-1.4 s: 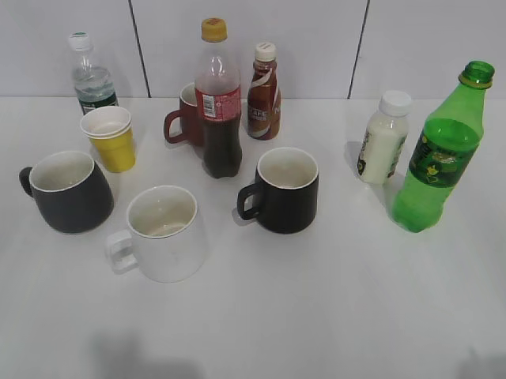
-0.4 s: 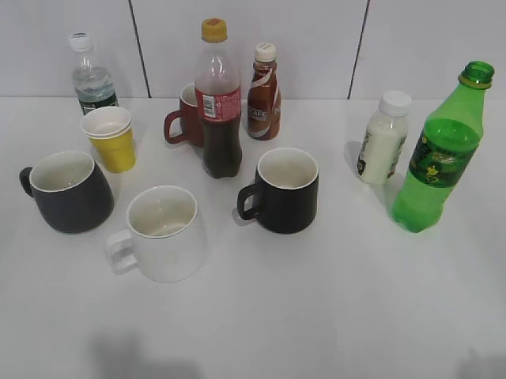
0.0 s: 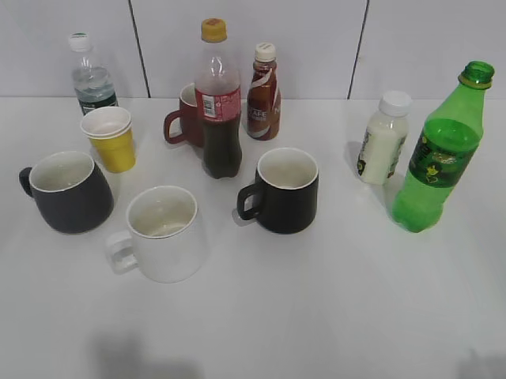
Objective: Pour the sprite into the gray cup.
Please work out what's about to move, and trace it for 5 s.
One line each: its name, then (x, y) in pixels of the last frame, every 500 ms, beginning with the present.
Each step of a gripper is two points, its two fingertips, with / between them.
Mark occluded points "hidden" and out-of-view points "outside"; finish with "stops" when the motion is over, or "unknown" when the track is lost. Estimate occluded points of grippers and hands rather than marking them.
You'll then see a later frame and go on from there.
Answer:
dark gray mug: (69, 192) (69, 192) (69, 192) (69, 192) (69, 192) (79, 187) (67, 187) (53, 193) (45, 187) (51, 159) (58, 153)
robot's left gripper: outside outside outside outside/(12, 183) (16, 183)/(31, 189) (47, 166)/(55, 169) (45, 169)/(48, 170) (11, 176)/(14, 177) outside/(1, 175) outside/(3, 130) (3, 123)/(6, 125)
robot's right gripper: outside outside outside outside outside outside outside outside outside (478, 156)/outside (430, 174)/(479, 169)

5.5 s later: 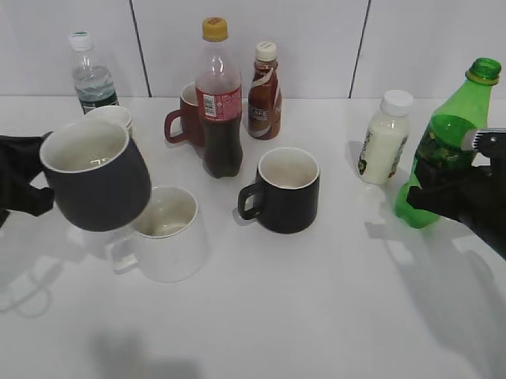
dark gray mug: (94, 174) (150, 186) (202, 193) (229, 199) (236, 201) (236, 201) (225, 185) (136, 119) (46, 160) (61, 186) (64, 194)
green Sprite bottle: (446, 148) (416, 127) (356, 96) (344, 93) (340, 85) (339, 83) (344, 94) (411, 66) (461, 100) (454, 103) (454, 107)
robot's left gripper: (44, 147)/(48, 148) (104, 150)/(107, 152) (161, 151)/(164, 153) (190, 153)/(192, 155) (194, 157)/(197, 159) (194, 157)/(197, 160) (197, 152)/(199, 154) (76, 80)/(80, 81) outside (13, 183)/(16, 184) (12, 185)/(20, 186)
robot's right gripper: (424, 171)/(450, 171) (405, 160)/(432, 145) (367, 117)/(386, 89) (359, 104)/(368, 72) (364, 90)/(370, 58) (364, 86)/(370, 54) (341, 120)/(353, 89) (411, 97)/(441, 88) (434, 128)/(461, 125) (426, 132)/(453, 127) (426, 130)/(452, 125)

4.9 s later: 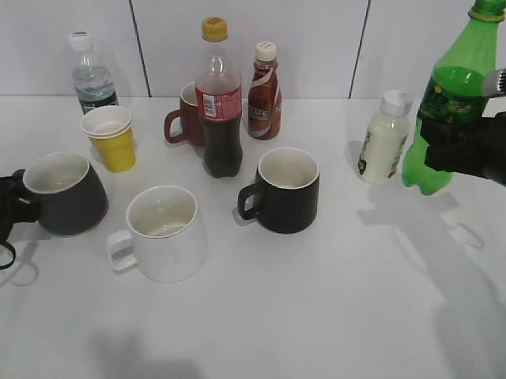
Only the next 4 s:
green Sprite bottle: (453, 102) (456, 124) (459, 147) (458, 156) (455, 157) stops
robot's left gripper: (13, 186)/(18, 186) (7, 190)/(19, 191) outside/(7, 190) outside outside outside stops
robot's right gripper: (426, 130)/(452, 126) (426, 129)/(452, 125) (434, 181)/(460, 178) (428, 150)/(480, 141) outside outside stops

